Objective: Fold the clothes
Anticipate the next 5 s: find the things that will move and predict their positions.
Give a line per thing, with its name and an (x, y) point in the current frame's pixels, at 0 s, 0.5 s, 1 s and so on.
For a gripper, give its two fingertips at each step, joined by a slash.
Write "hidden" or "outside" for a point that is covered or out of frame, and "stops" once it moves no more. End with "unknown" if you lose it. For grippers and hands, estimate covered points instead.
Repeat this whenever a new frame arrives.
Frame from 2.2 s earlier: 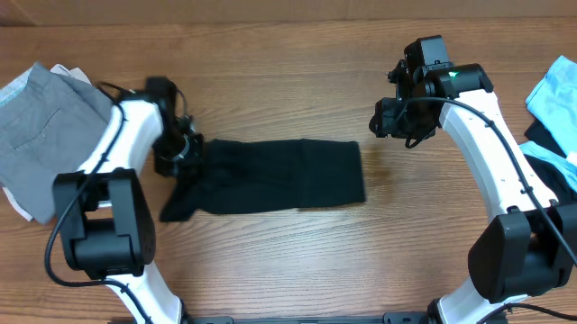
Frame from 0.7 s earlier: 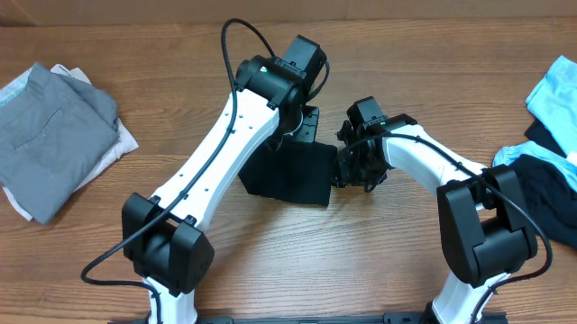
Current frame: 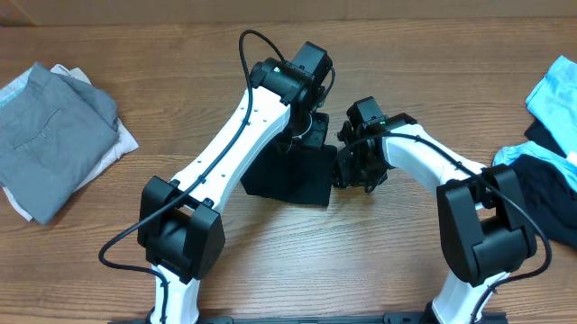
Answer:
black garment: (289, 169) (287, 166) (284, 163) (284, 163) (286, 162) (292, 159) (292, 160) (290, 161) (291, 160) (305, 156) (314, 157)
robot's left gripper: (305, 145)/(311, 146) (242, 109)/(271, 108) (226, 138)/(253, 135) (225, 137)/(253, 134) (225, 134)/(252, 131) (242, 136)/(268, 136) (244, 147)/(270, 147) stops
robot's right gripper: (336, 186)/(355, 184) (329, 172)/(349, 170) (278, 180)/(300, 170) (282, 179)/(291, 175) (306, 155)/(306, 155) (329, 124)/(331, 123) (340, 157)/(357, 154) (304, 200)/(319, 190) (299, 181)/(309, 176) (335, 158)/(336, 158) (360, 182)/(372, 182)

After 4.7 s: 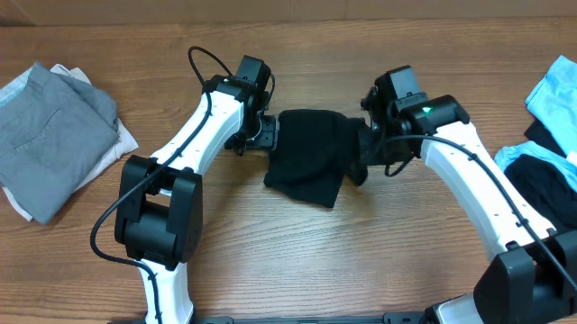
black garment: (315, 154) (313, 158) (316, 160) (320, 163) (324, 165) (316, 169) (309, 173) (298, 190) (299, 195) (302, 195) (309, 208)
robot's left gripper: (244, 145)/(271, 145) (246, 147)/(272, 147) (263, 127)/(292, 126) (263, 128)/(293, 127) (261, 129)/(291, 129) (291, 86)/(318, 90) (293, 127)/(317, 132) (238, 184)/(262, 188) (251, 177)/(277, 178) (275, 145)/(306, 154) (300, 188)/(313, 192)
robot's right gripper: (360, 157)/(362, 157) (360, 183)/(373, 183) (333, 188)/(353, 186) (343, 204)/(343, 204) (364, 211)/(378, 209) (347, 182)/(361, 184) (324, 200)/(338, 202) (322, 217)/(339, 217) (345, 201)/(361, 202) (354, 186)/(373, 189) (369, 182)/(388, 188)

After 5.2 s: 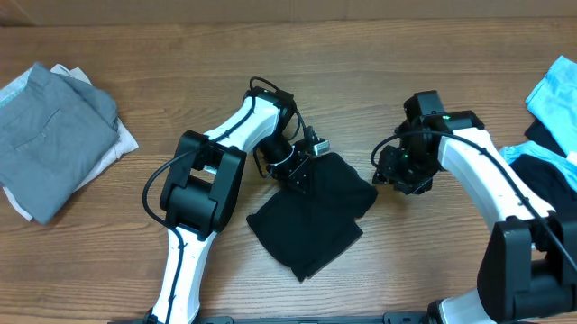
black garment: (312, 214) (270, 148) (138, 95) (75, 102) (64, 114) (58, 118) stops
robot's left gripper: (309, 193)/(310, 193) (261, 130)/(262, 130) (121, 75)/(123, 75) (37, 83)/(39, 82) (28, 107)/(32, 104) outside/(24, 84) (83, 86)/(121, 67) (196, 109)/(242, 113) (191, 126)/(240, 133) (179, 171)/(228, 178) (186, 177)/(232, 184)
robot's right gripper: (375, 181)/(395, 188) (391, 177)/(411, 185) (392, 177)/(412, 184) (392, 177)/(413, 184) (392, 179)/(413, 187) (392, 178)/(413, 185) (382, 155)/(420, 168) (382, 148)/(420, 157) (407, 144)/(451, 156) (419, 171)/(462, 185) (416, 172)/(459, 187)

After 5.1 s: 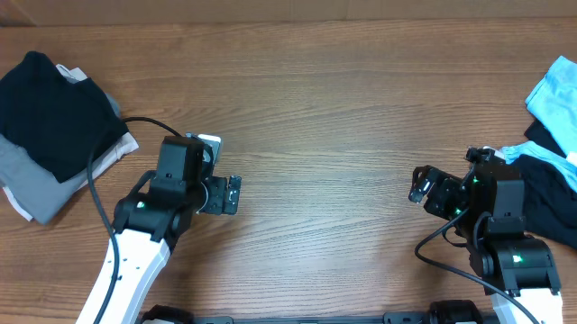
robot's left gripper: (188, 178)/(233, 185) (192, 186)/(236, 193) (193, 189)/(236, 196) (193, 189)/(236, 196) (193, 189)/(236, 196) (169, 178)/(216, 180) (157, 196)/(205, 195) (159, 187)/(207, 188) (161, 189)/(210, 192) stops
robot's right gripper: (415, 174)/(458, 189) (415, 176)/(461, 174) (410, 183)/(459, 175) (402, 191)/(448, 183) stops

